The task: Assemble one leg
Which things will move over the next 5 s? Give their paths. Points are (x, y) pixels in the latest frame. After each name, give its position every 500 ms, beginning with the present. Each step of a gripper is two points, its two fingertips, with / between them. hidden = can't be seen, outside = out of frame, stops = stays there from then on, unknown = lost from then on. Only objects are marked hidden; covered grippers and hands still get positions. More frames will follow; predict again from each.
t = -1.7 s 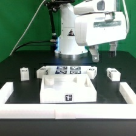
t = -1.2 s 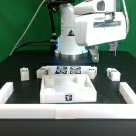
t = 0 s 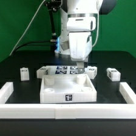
white square tabletop: (68, 89) (68, 89) (68, 89) (68, 88) (68, 88) (68, 88) (72, 88) (83, 89) (94, 93) (100, 96) (101, 97)
gripper: (82, 72)/(84, 68) (81, 73)/(84, 69) (70, 78)/(67, 74) (70, 83)/(68, 78) (70, 83)/(69, 79) (69, 82)/(69, 81) (69, 82)/(69, 81) (86, 82)/(86, 81) (91, 85)/(91, 84) (98, 88)/(98, 87) (98, 88)/(97, 87)

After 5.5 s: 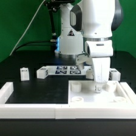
white table leg: (114, 74) (114, 74) (114, 74) (114, 74) (114, 74) (114, 74) (114, 74) (114, 74) (114, 74) (114, 70) (114, 66)
gripper: (99, 91)/(96, 84) (99, 83)/(99, 77) (99, 75)/(102, 70) (96, 74)/(108, 70) (103, 72)/(121, 70) (108, 72)/(125, 70) (106, 71)/(123, 70) (104, 71)/(121, 70) (105, 73)/(121, 72) (109, 73)/(117, 72) (109, 68)/(116, 67)

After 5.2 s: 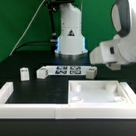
white table leg: (113, 64) (114, 60) (115, 62) (117, 61) (117, 63) (117, 66) (117, 71) (121, 79) (123, 84) (123, 86) (123, 87)
gripper: (110, 62)/(117, 61) (110, 58)/(118, 57) (111, 60)/(119, 60) (112, 58)/(121, 57) (111, 62)/(120, 61) (111, 64)/(120, 63) (111, 69)/(121, 68) (115, 78)/(125, 77) (117, 81)/(126, 80) (117, 85)/(126, 84) (112, 86)/(130, 83)

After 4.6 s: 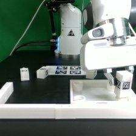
gripper: (116, 85)/(126, 84) (111, 86)/(132, 83) (111, 80)/(133, 77) (112, 80)/(134, 77) (112, 81)/(133, 78) (112, 81)/(133, 78) (110, 80)/(132, 77) (109, 80)/(130, 76) (114, 84)/outside (118, 87)/(134, 83) (121, 86)/(131, 84)

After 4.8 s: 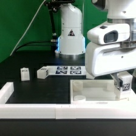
gripper: (121, 86)/(131, 84) (118, 86)/(130, 85) (115, 84)/(125, 87) (116, 83)/(121, 88) (113, 81)/(126, 90) (113, 83)/outside (112, 85)/outside (114, 86)/(132, 84) (117, 85)/(129, 85) (117, 84)/(128, 87) (121, 83)/(126, 88)

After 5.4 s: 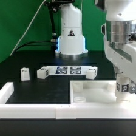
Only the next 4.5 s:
gripper: (120, 80)/(131, 90) (115, 82)/outside (115, 85)/outside (114, 86)/(134, 84) (118, 86)/(129, 85) (117, 85)/(128, 87) (120, 84)/(126, 88) (118, 82)/(133, 90) (116, 84)/outside (113, 86)/outside

